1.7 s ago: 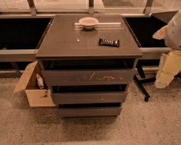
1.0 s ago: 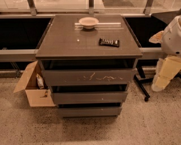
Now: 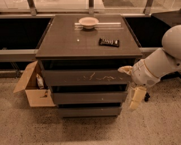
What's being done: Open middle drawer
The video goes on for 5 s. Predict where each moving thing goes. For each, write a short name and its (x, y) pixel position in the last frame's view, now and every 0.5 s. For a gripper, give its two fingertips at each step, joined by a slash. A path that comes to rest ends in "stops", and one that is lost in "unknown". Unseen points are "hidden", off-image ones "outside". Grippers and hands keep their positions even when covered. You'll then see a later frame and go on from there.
robot gripper: (118, 70)/(131, 110) (116, 75)/(128, 112) (113, 81)/(124, 115) (110, 88)/(119, 120) (108, 90)/(116, 120) (107, 91)/(114, 119) (107, 93)/(112, 117) (106, 92)/(110, 117) (106, 91)/(110, 116) stops

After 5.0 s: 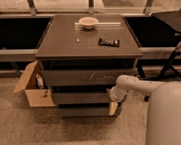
robot gripper: (107, 89)/(111, 115) (107, 89)/(112, 115) (108, 90)/(112, 112) (108, 91)/(111, 107) (108, 94)/(109, 100) (108, 94)/(109, 101) (108, 95)/(109, 101) (108, 94)/(110, 104) (107, 87)/(113, 112) (104, 88)/(110, 113) (101, 91)/(106, 111)

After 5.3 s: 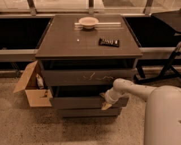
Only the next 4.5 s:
gray drawer: (89, 98) (89, 100) (89, 102) (89, 102) (89, 102) (89, 102) (89, 102) (89, 103) (90, 106) (90, 109)
robot gripper: (100, 94)/(102, 109) (98, 100)/(100, 108) (98, 102)/(99, 109) (98, 103)/(99, 109) (97, 100)/(101, 113) (96, 95)/(104, 119) (96, 96)/(105, 124) (95, 105)/(100, 123) (96, 112)/(97, 118) (93, 112)/(100, 130)

